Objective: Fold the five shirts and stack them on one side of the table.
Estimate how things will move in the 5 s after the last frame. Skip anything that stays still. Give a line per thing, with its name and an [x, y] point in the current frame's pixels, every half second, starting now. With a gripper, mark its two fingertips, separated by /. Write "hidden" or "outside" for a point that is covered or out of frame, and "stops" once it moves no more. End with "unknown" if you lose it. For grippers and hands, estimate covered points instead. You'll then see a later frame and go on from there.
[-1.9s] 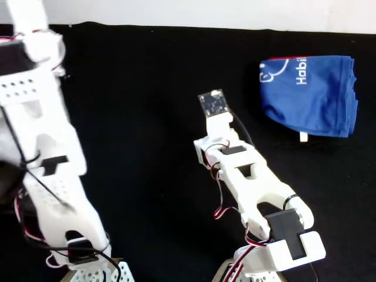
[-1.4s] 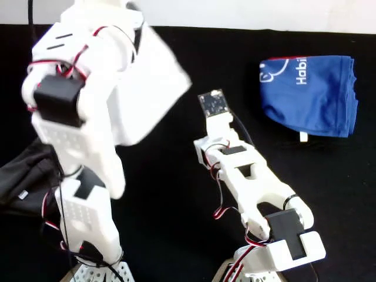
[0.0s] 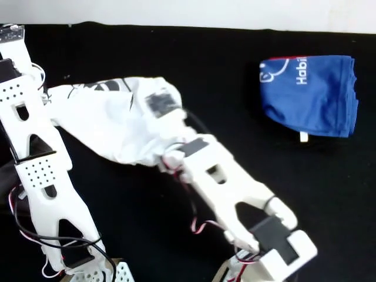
white printed T-shirt: [122, 119] [122, 119] [123, 112] [150, 99] [158, 100] [166, 100] [172, 102] [176, 103] [179, 104] [179, 104] [176, 107]
left gripper: [46, 109]/[50, 107] [46, 109]/[50, 107] [45, 111]/[49, 109] [52, 104]/[57, 102] [62, 108]/[67, 106] [72, 111]/[77, 109] [78, 116]/[83, 114] [79, 122]/[84, 120] [79, 128]/[84, 126] [79, 128]/[84, 126] [77, 125]/[88, 121]
right gripper: [182, 163]/[169, 170] [156, 160]/[148, 165] [186, 114]/[180, 117] [225, 70]/[220, 72] [225, 70]/[219, 72] [225, 70]/[218, 71] [220, 80]/[212, 82] [210, 103]/[199, 108] [200, 127]/[186, 134] [196, 137]/[187, 141] [207, 128]/[202, 130]

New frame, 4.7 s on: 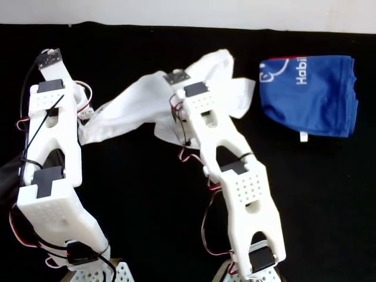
white printed T-shirt: [179, 104] [174, 109] [184, 126] [191, 136] [188, 137] [186, 137] [186, 137] [188, 137] [185, 127] [180, 109] [184, 122]
left gripper: [79, 128]/[84, 126] [76, 123]/[91, 118] [92, 128]/[114, 124] [109, 137]/[129, 136] [115, 145]/[130, 147] [117, 152]/[129, 157] [124, 174]/[137, 180] [137, 195]/[147, 202] [119, 169]/[127, 174] [87, 124]/[94, 124] [66, 115]/[72, 114]
right gripper: [194, 141]/[188, 144] [217, 119]/[211, 121] [245, 112]/[240, 113] [258, 113]/[253, 115] [258, 115]/[252, 116] [257, 115]/[252, 117] [257, 115]/[252, 117] [257, 115]/[252, 117] [262, 108]/[257, 109] [270, 95]/[264, 97] [296, 103]/[289, 105]

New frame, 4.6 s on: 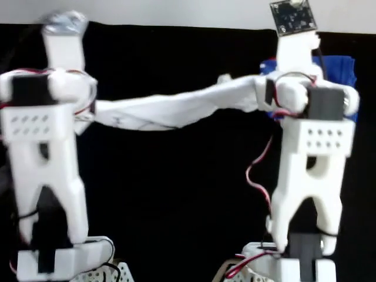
white printed T-shirt: [179, 106] [185, 126] [191, 146] [197, 166] [180, 136] [174, 116] [170, 126] [169, 142] [167, 146] [164, 150] [164, 150]
left gripper: [81, 115]/[87, 115] [62, 115]/[69, 114] [43, 116]/[50, 114] [25, 116]/[32, 114] [65, 91]/[71, 89] [72, 62]/[79, 61] [77, 83]/[83, 82] [78, 117]/[84, 117] [79, 138]/[85, 139] [84, 159]/[90, 162] [75, 159]/[84, 162]
right gripper: [271, 93]/[266, 95] [302, 106]/[295, 107] [332, 119]/[325, 120] [362, 133]/[354, 133] [297, 59]/[290, 59] [268, 21]/[262, 21] [249, 57]/[243, 58] [244, 107]/[238, 108] [247, 136]/[241, 138] [246, 178]/[240, 180] [244, 177]/[236, 180]

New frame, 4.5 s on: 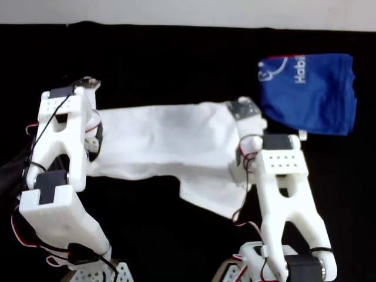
white printed T-shirt: [164, 150] [164, 150] [164, 151] [163, 151] [162, 146] [160, 138] stops
left gripper: [84, 159]/[90, 162] [75, 159]/[84, 162] [66, 159]/[77, 163] [69, 146]/[81, 148] [83, 121]/[93, 120] [86, 111]/[95, 109] [81, 116]/[94, 114] [76, 133]/[86, 134] [78, 141]/[87, 142] [81, 149]/[88, 150] [81, 149]/[88, 150]
right gripper: [246, 178]/[240, 180] [244, 177]/[236, 180] [243, 176]/[232, 179] [239, 161]/[226, 165] [230, 131]/[218, 135] [225, 111]/[217, 114] [224, 108]/[212, 111] [206, 127]/[193, 133] [186, 156]/[176, 161] [166, 184]/[159, 189] [174, 178]/[166, 183]

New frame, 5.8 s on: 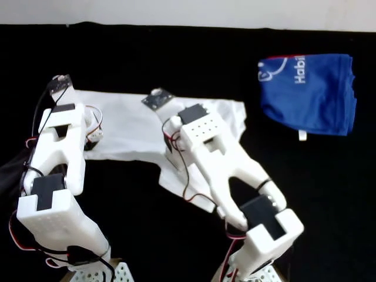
white printed T-shirt: [160, 138] [160, 138] [160, 138] [160, 138] [159, 136] [154, 128] [150, 124] stops
left gripper: [81, 149]/[88, 150] [81, 149]/[88, 150] [81, 149]/[88, 150] [81, 149]/[88, 150] [82, 149]/[88, 150] [82, 149]/[89, 150] [82, 149]/[89, 150] [82, 149]/[89, 150] [82, 149]/[89, 150] [80, 145]/[88, 146] [77, 139]/[87, 139]
right gripper: [186, 169]/[179, 173] [182, 174]/[176, 178] [177, 183]/[170, 188] [184, 204]/[178, 208] [194, 190]/[189, 193] [203, 155]/[198, 158] [204, 125]/[199, 127] [207, 111]/[198, 114] [208, 120]/[199, 123] [208, 125]/[200, 128] [209, 124]/[201, 127]

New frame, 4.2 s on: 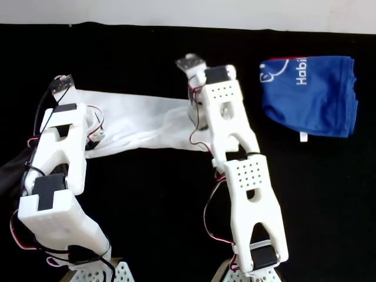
white printed T-shirt: [149, 123] [149, 123] [149, 124] [149, 124] [136, 124] [146, 121] [172, 121] [180, 120] stops
left gripper: [82, 149]/[89, 150] [79, 143]/[88, 143] [76, 136]/[87, 136] [73, 130]/[86, 129] [54, 125]/[59, 124] [83, 106]/[88, 104] [169, 105]/[174, 106] [202, 113]/[207, 115] [209, 120]/[215, 122] [209, 125]/[218, 129] [209, 131]/[221, 135]
right gripper: [207, 126]/[199, 129] [208, 125]/[201, 128] [209, 123]/[202, 126] [210, 122]/[203, 125] [242, 160]/[236, 162] [265, 193]/[260, 194] [268, 212]/[262, 212] stops

